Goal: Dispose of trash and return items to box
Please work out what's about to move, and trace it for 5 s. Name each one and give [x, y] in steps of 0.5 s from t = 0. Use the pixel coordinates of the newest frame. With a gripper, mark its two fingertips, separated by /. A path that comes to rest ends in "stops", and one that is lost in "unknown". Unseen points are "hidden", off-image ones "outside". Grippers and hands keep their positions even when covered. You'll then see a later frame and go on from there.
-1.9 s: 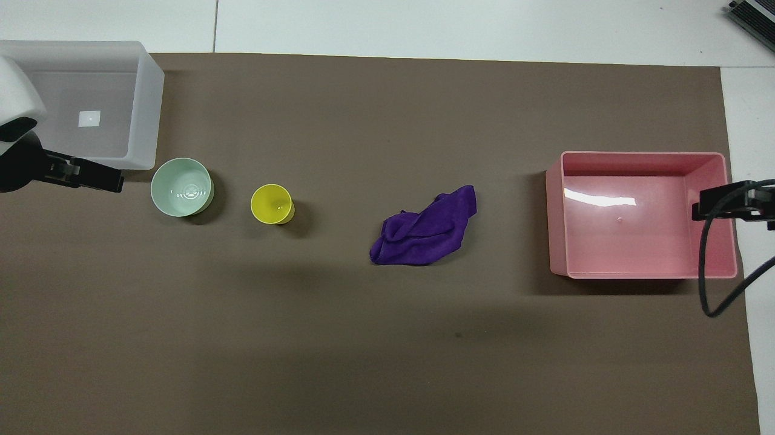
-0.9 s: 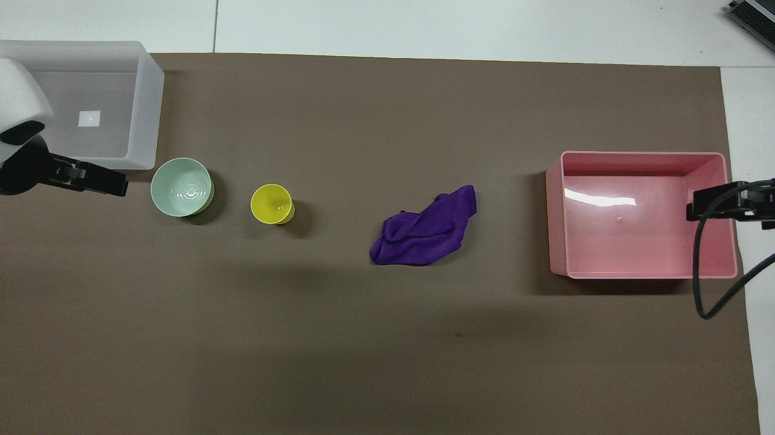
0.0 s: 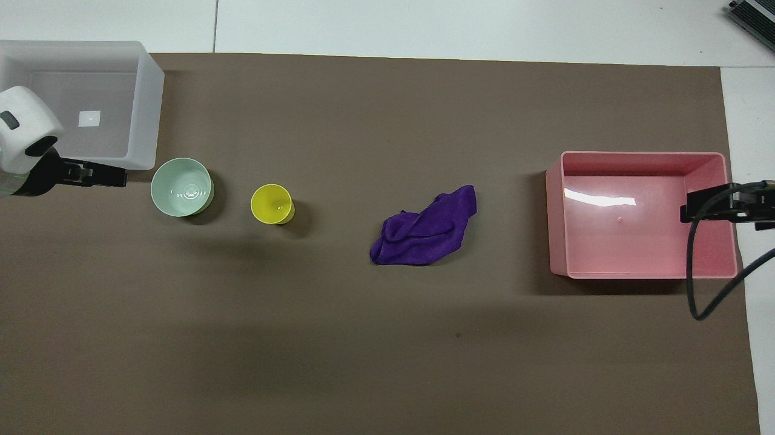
pale green bowl: [183, 187] [183, 187] [183, 187] [183, 187] [185, 186] [161, 154] [85, 96] [34, 64] [51, 71] [71, 87] [86, 104]
purple cloth: [426, 230] [426, 230] [426, 230] [426, 230] [426, 230] [422, 234] [435, 232] [533, 197] [661, 203] [656, 212] [639, 220]
robot's left gripper: [127, 182]/[72, 178] [155, 188]/[107, 192] [168, 191]/[126, 208] [180, 188]/[147, 210] [167, 194]/[162, 197] [141, 171]/[140, 172] [65, 112]/[64, 112] [6, 77]/[5, 77] [26, 82]/[25, 82] [53, 100]/[52, 100] [64, 120]/[62, 121]
robot's right gripper: [736, 216]/[667, 212] [590, 196]/[534, 198] [493, 200]/[449, 202] [476, 214]/[434, 215] [465, 221]/[432, 223] [443, 227]/[440, 227] [454, 224]/[451, 224] [538, 193]/[534, 192] [678, 194]/[673, 194] [683, 204]/[679, 204] [640, 219]/[637, 219]

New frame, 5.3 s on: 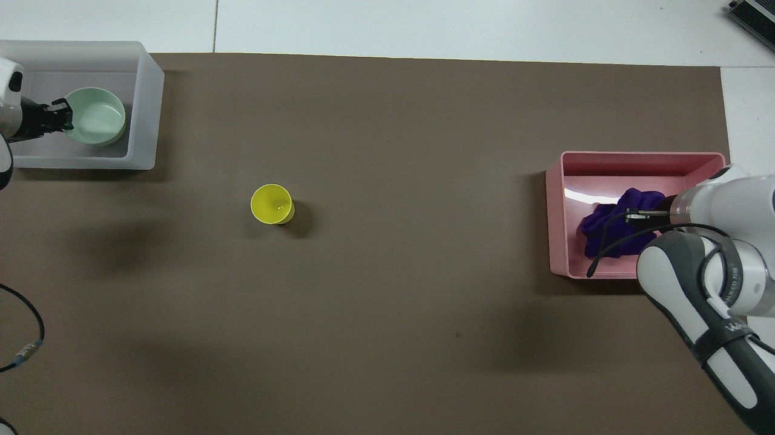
yellow cup: [272, 204] [272, 204] [272, 204] [272, 204] [272, 204] [272, 204] [272, 204] [272, 206] [261, 201] [186, 157] [93, 109]
robot's left gripper: [73, 122]/[55, 131] [64, 115]/[37, 126] [107, 129]/[66, 138] [223, 173]/[172, 172] [250, 196]/[202, 192] [259, 200]/[212, 196] [267, 206]/[222, 202] [268, 210]/[252, 208] [239, 191]/[238, 191] [137, 130]/[135, 130] [49, 100]/[47, 100]
robot's right gripper: [643, 222]/[626, 220] [657, 206]/[609, 199] [711, 209]/[651, 199] outside/[715, 206] outside/[725, 213] outside/[714, 219] stops

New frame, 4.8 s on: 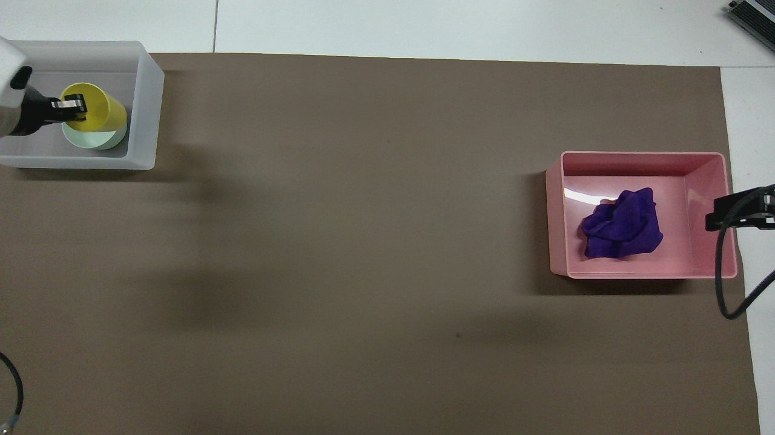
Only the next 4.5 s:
yellow cup: [93, 109] [87, 105] [75, 100] [85, 110] [91, 114] stops
robot's left gripper: [64, 106]/[62, 106] [56, 103]/[54, 104] [58, 104]/[57, 104] [72, 116]/[71, 117] [84, 114]/[57, 121] [89, 119]/[37, 116] [135, 166]/[77, 153] [121, 186]/[59, 171] [111, 192]/[48, 179] [94, 190]/[30, 179]

